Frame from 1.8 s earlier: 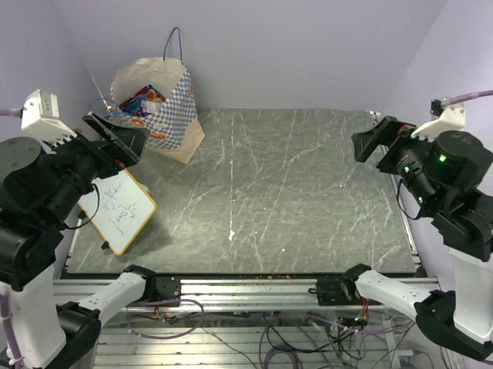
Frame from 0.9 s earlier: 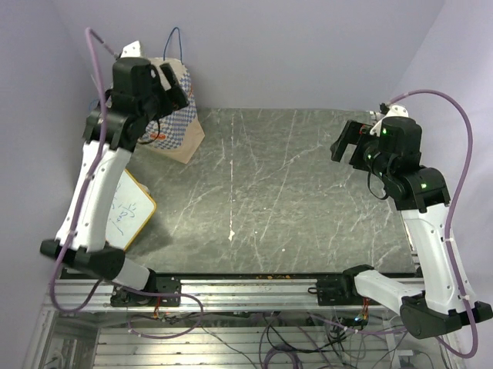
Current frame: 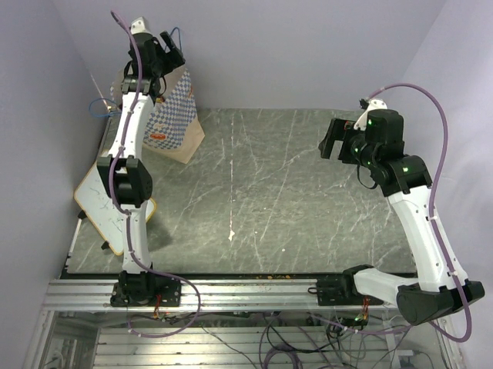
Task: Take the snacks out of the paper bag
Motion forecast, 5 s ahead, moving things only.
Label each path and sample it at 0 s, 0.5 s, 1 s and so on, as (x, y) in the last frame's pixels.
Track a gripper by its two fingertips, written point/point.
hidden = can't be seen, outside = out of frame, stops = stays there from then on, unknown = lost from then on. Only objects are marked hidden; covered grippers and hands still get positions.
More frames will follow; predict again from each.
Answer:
checkered paper bag with blue handles: (159, 110) (159, 110) (159, 110) (160, 111) (176, 119) (220, 148) (246, 166) (253, 171) (253, 171) (253, 171) (252, 168)
red chips bag: hidden hidden (129, 106) (135, 104) (149, 108) (192, 133) (219, 150) (225, 157) (225, 157) (225, 156) (227, 152)
purple and white snack packet: hidden hidden (145, 108) (148, 109) hidden hidden hidden (250, 169) stops
orange snack packet: (156, 104) hidden hidden hidden hidden hidden hidden (273, 178) stops
blue candy packet: hidden hidden (144, 100) (150, 101) hidden hidden hidden (271, 163) stops
robot's left gripper: (164, 64)/(184, 54) (176, 58)/(195, 50) (183, 47)/(184, 47) (193, 51)/(193, 51) (231, 85)/(231, 85) (268, 127)/(268, 127) (287, 151)/(297, 152) (214, 118)/(239, 116) (203, 117)/(223, 111) (223, 108)/(227, 106) (226, 93)/(226, 93)
robot's right gripper: (321, 145)/(351, 149) (316, 149)/(346, 152) (316, 147)/(345, 150) (316, 148)/(346, 151) (315, 151)/(343, 157) (309, 148)/(332, 160) (304, 131)/(324, 148) (301, 146)/(323, 159) (290, 171)/(308, 182) (298, 173)/(307, 176) (297, 174)/(298, 174)

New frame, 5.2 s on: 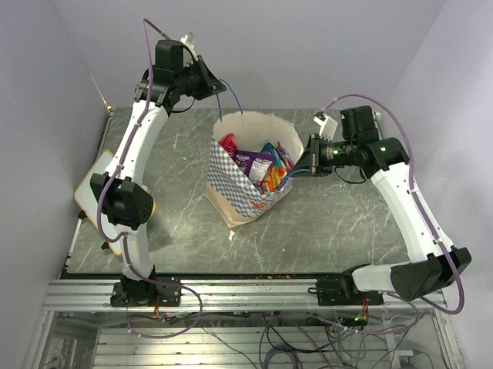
checkered paper bag with blue handles: (251, 165) (236, 152) (237, 164) (240, 168) stops
red chips bag: (228, 150) (218, 138) (219, 151) (217, 154) (221, 155) (221, 155) (224, 150) (240, 136) (266, 129) (369, 133) (339, 194)
purple and white snack packet: (253, 168) (237, 158) (240, 171) (243, 173) (245, 175) (244, 182) (246, 181) (252, 180) (244, 181) stops
orange snack packet: (269, 181) (245, 175) (249, 182) (252, 181) (254, 183) (254, 184) (254, 185) hidden (249, 177) stops
blue candy packet: (270, 163) (254, 155) (253, 160) (254, 162) (256, 166) (257, 169) (257, 171) (258, 168) (254, 167) stops
robot's left gripper: (226, 87)/(226, 87) (229, 73)/(229, 73) (223, 88)/(223, 88) (223, 92)/(223, 92) (223, 90)/(223, 90) (224, 94)/(224, 94) (224, 97)/(224, 97) (219, 96)/(219, 96) (215, 97)/(215, 97) stops
robot's right gripper: (289, 174)/(290, 174) (260, 176)/(261, 176) (267, 195)/(269, 195) (269, 140)/(284, 138) (227, 168)/(243, 161) (212, 187)/(227, 182) (226, 171)/(227, 171) (238, 143)/(239, 143) (269, 107)/(270, 107) (348, 116)/(349, 116) (341, 185)/(342, 186)

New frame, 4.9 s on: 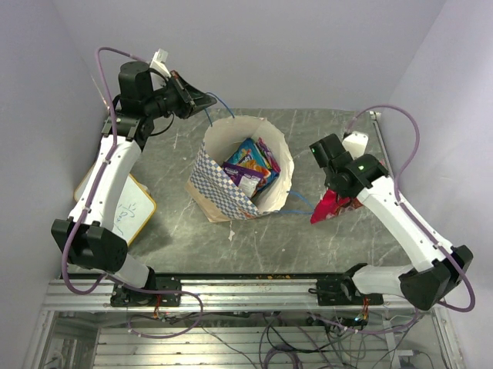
checkered paper bag with blue handles: (242, 171) (242, 172) (244, 173) (243, 173) (243, 173) (244, 174) (245, 175) (241, 172) (245, 178) stops
red chips bag: (339, 196) (337, 186) (332, 176) (330, 173) stops
purple and white snack packet: (243, 180) (242, 180) (244, 182) (242, 181) (241, 181) (243, 183) (243, 184) (240, 182) (248, 185) (253, 183) (254, 184)
robot's left gripper: (215, 100)/(215, 100) (219, 104)/(219, 104) (222, 106)/(222, 106) (224, 108)/(224, 108) (226, 113)/(226, 113) (235, 114)/(235, 114) (237, 114)/(237, 114) (238, 122)/(238, 122) (238, 104)/(238, 104) (246, 104)/(246, 104) (253, 108)/(253, 108)
robot's right gripper: (341, 182)/(342, 182) (327, 156)/(332, 158) (307, 148)/(327, 154) (325, 167)/(348, 177) (315, 166)/(329, 179) (311, 161)/(323, 172) (297, 149)/(315, 156) (268, 163)/(283, 154) (255, 186)/(260, 170) (257, 203)/(261, 183) (253, 196)/(261, 176)

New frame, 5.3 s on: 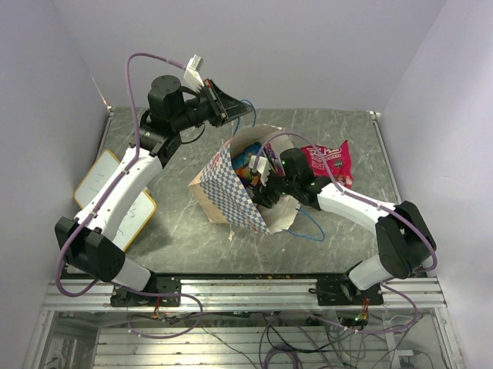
checkered paper bag with blue handles: (246, 181) (245, 178) (244, 176) (242, 173) (241, 171) (242, 171) (243, 172) (245, 176) (244, 177) (236, 176) (224, 178)
purple and white snack packet: (254, 186) (251, 187) (258, 175) (283, 140) (312, 121) (336, 135) (330, 155) (331, 166) stops
orange snack packet: (243, 175) (244, 175) (245, 183) (244, 182) (243, 180) (243, 180) (244, 180) (247, 182) (250, 183) (241, 182) (223, 184)
blue candy packet: (250, 165) (248, 165) (249, 166) (249, 166) (250, 165) (250, 165) (251, 166) (252, 168) (252, 169) (246, 170) (232, 173)
robot's left gripper: (253, 108)/(253, 108) (251, 109)/(251, 109) (247, 108)/(247, 108) (239, 113)/(239, 113) (236, 116)/(236, 116) (236, 119)/(236, 119) (237, 119)/(237, 119) (234, 116)/(234, 116) (227, 106)/(227, 106) (226, 96)/(226, 96) (227, 116)/(227, 116)
robot's right gripper: (250, 201)/(254, 189) (251, 189)/(252, 188) (270, 168)/(271, 167) (289, 145)/(290, 144) (335, 104)/(336, 104) (342, 122)/(344, 122) (338, 159)/(338, 159) (342, 173)/(354, 177) (308, 174)/(324, 175) (256, 197)/(272, 198) (275, 185)/(295, 186)

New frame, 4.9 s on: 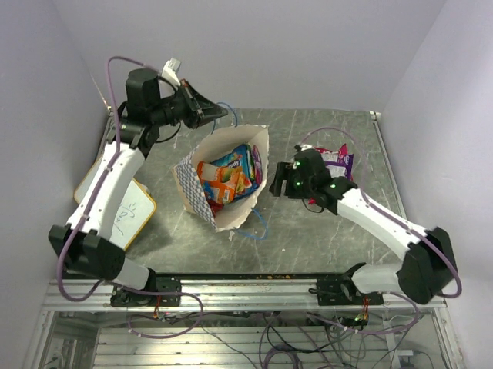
checkered paper bag with blue handles: (223, 176) (228, 191) (228, 191) (228, 191) (228, 190) stops
orange snack packet: (222, 183) (227, 189) (226, 188) (223, 188) (220, 188) (221, 189) (228, 187) (244, 176) (277, 151) (316, 133) (326, 145)
robot's left gripper: (228, 111)/(228, 111) (235, 123)/(235, 123) (234, 126)/(234, 126) (232, 128)/(232, 128) (231, 129)/(231, 129) (229, 133)/(229, 133) (224, 139)/(224, 139) (223, 144)/(223, 144) (220, 146)/(220, 146) (220, 141)/(220, 141) (221, 139)/(221, 139)
robot's right gripper: (270, 189)/(289, 190) (265, 174)/(276, 174) (240, 197)/(247, 197) (225, 195)/(236, 195) (226, 188)/(241, 189) (218, 189)/(229, 189) (227, 190)/(229, 189) (248, 174)/(250, 174) (284, 155)/(286, 154) (321, 130)/(323, 131) (341, 136)/(343, 138)

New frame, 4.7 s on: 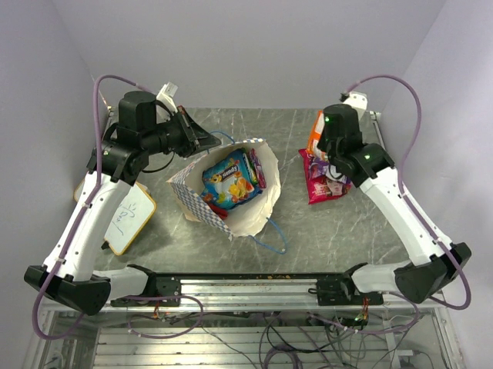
orange snack packet: (324, 136) (328, 150) (330, 160) (330, 163) stops
robot's left gripper: (220, 141)/(220, 141) (221, 138)/(221, 138) (223, 139)/(223, 139) (225, 140)/(225, 140) (227, 135)/(227, 135) (228, 133)/(228, 133) (228, 134)/(228, 134) (229, 133)/(229, 133) (230, 127)/(230, 127) stops
robot's right gripper: (328, 135)/(330, 136) (341, 142)/(342, 143) (342, 169)/(343, 170) (339, 173)/(344, 179) (340, 173)/(357, 188) (288, 148)/(306, 155) (236, 180)/(253, 173) (232, 184)/(248, 176) (234, 180)/(251, 174) (230, 187)/(247, 182) (235, 185)/(235, 185)

